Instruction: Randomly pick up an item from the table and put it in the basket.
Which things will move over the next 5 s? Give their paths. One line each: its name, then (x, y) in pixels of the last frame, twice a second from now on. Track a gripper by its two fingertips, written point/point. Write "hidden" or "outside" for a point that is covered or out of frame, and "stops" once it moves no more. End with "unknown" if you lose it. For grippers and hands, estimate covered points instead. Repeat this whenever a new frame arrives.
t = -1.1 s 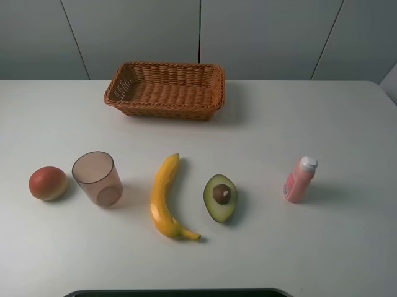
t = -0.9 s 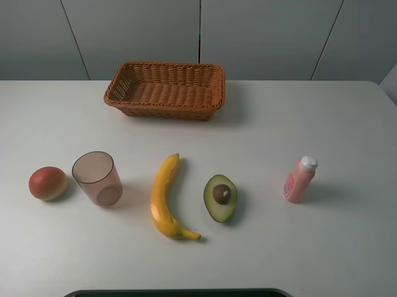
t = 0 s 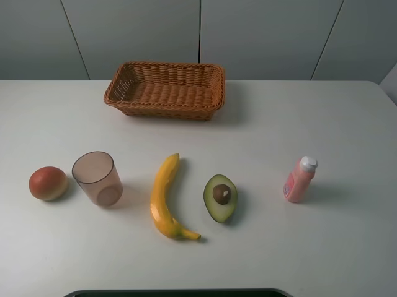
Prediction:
halved avocado with pit: (220, 198) (220, 198) (220, 198) (220, 198) (220, 198) (220, 198) (220, 198) (220, 192) (214, 157) (202, 125) (181, 94)
black robot gripper: outside outside outside outside (210, 182)/(260, 173) (202, 197)/(250, 187) (202, 208)/(248, 197) (202, 203)/(242, 194) (196, 167)/(232, 159) (186, 133)/(216, 126) (169, 101)/(193, 95)

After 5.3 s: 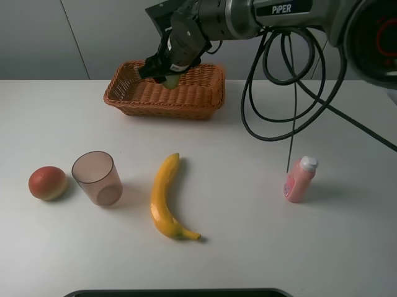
halved avocado with pit: (170, 77) (175, 85) (179, 87) (183, 93) (186, 97) stops
black robot gripper: (159, 83)/(180, 78) (158, 92)/(187, 84) (154, 93)/(192, 83) outside outside outside outside outside outside outside outside

